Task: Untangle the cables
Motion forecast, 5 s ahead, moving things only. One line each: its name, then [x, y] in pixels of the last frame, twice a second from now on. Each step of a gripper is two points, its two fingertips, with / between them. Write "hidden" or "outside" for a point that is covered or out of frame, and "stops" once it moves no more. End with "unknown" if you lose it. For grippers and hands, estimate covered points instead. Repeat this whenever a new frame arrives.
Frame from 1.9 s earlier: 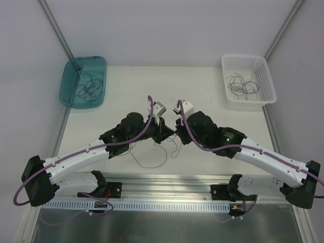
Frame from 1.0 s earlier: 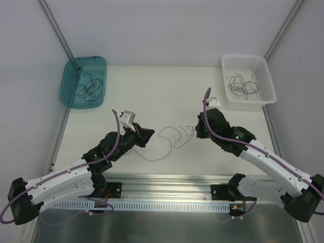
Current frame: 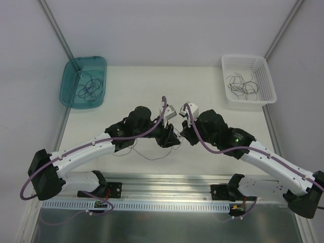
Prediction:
robot's left gripper: [178, 137]/[181, 142] [174, 131]/[179, 137] [175, 134]/[177, 141] [177, 141]/[177, 142] [172, 138]/[172, 138] [161, 134]/[161, 135] [157, 130]/[165, 139] [169, 135]/[172, 146] [171, 138]/[173, 147] [172, 141]/[172, 141] [160, 135]/[160, 135]
robot's right gripper: [181, 133]/[181, 133] [181, 134]/[181, 134] [179, 135]/[179, 135] [179, 136]/[179, 136] [179, 138]/[179, 138] [173, 138]/[173, 138] [179, 139]/[179, 139] [178, 142]/[178, 142] stops

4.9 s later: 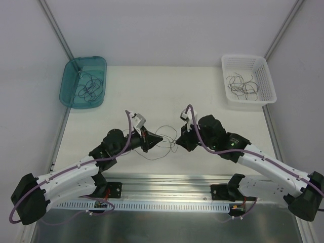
robot's left gripper: [162, 136]/[162, 136] [151, 126]/[151, 126] [161, 131]/[161, 132] [162, 134]/[162, 134] [161, 132]/[161, 132] [157, 133]/[160, 138] [164, 127]/[170, 137] [173, 136]/[176, 142] [173, 137]/[174, 137] [156, 127]/[156, 127] [140, 127]/[144, 126]
robot's right gripper: [177, 141]/[177, 141] [179, 147]/[179, 147] [180, 130]/[185, 128] [176, 132]/[178, 130] [173, 132]/[174, 131] [176, 133]/[176, 133] [180, 134]/[180, 134] [181, 139]/[181, 139] [180, 141]/[180, 141] [182, 147]/[182, 147] [188, 137]/[189, 137]

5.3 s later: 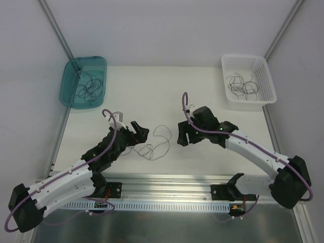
thin black cable: [149, 147] [136, 147] [135, 147] [168, 125] [214, 94] [222, 90] [228, 87] [229, 87] [231, 85] [229, 84] [237, 81]
robot's left gripper: [133, 131]/[148, 129] [110, 127]/[128, 124] [101, 128]/[120, 127] [99, 129]/[119, 128] [100, 130]/[119, 129] [101, 130]/[120, 130] [103, 130]/[122, 130] stops
robot's right gripper: [178, 142]/[189, 138] [156, 139]/[171, 134] [158, 139]/[162, 138] [187, 102]/[187, 102] [275, 27]/[275, 27] [265, 56]/[268, 57] [233, 74]/[249, 76] [209, 92]/[221, 93] [212, 98]/[212, 98] [240, 55]/[240, 55] [246, 75]/[250, 76]

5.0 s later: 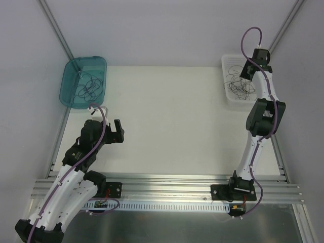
robot's left gripper: [105, 130]/[123, 130] [105, 130]/[123, 130] [104, 129]/[123, 130] [104, 129]/[123, 130] [105, 130]/[123, 130] [105, 130]/[123, 130] [105, 130]/[123, 130] [105, 130]/[123, 130] [105, 130]/[123, 131] [105, 130]/[123, 130] [98, 127]/[117, 129]
robot's right gripper: [245, 76]/[251, 78] [238, 79]/[250, 83] [228, 75]/[237, 79] [223, 80]/[228, 85] [223, 80]/[227, 85] [223, 76]/[229, 82] [224, 77]/[226, 79] [226, 75]/[226, 75] [229, 65]/[229, 65] [240, 75]/[246, 84] [263, 80]/[279, 93]

